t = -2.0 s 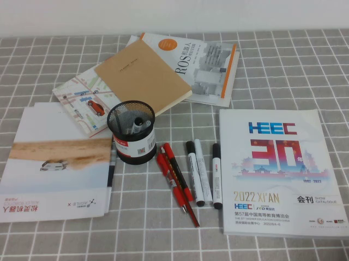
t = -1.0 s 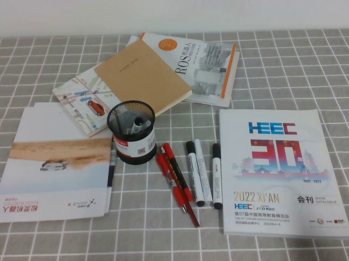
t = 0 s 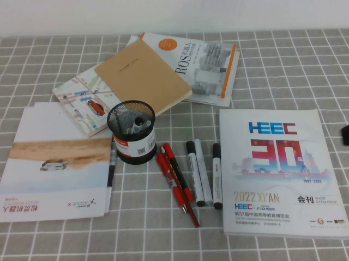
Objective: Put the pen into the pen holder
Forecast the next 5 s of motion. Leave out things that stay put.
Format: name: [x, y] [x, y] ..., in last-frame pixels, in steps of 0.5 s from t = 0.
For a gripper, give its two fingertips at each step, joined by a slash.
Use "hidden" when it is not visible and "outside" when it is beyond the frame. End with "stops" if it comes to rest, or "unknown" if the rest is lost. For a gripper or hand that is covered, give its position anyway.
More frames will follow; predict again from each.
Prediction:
white marker with black cap: [195, 173] [195, 173] [195, 173] [193, 173] [195, 158] [186, 95] [138, 66] [126, 79] [128, 95] [132, 111] [136, 126]
robot's right gripper: outside [242, 142]/[242, 142] [189, 162]/[199, 158] [187, 179]/[198, 174] [195, 168]/[201, 166] [187, 95]/[193, 94] [130, 61]/[136, 59] [119, 82]/[124, 79] [120, 73]/[129, 68] [206, 46]/[206, 46] [295, 115]/[295, 115]

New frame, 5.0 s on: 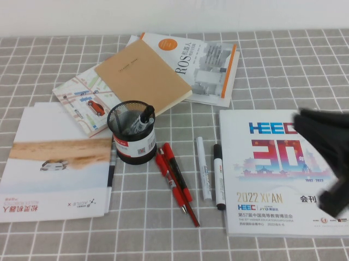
robot's right gripper: [295, 115]/[295, 115] outside outside outside outside outside stops

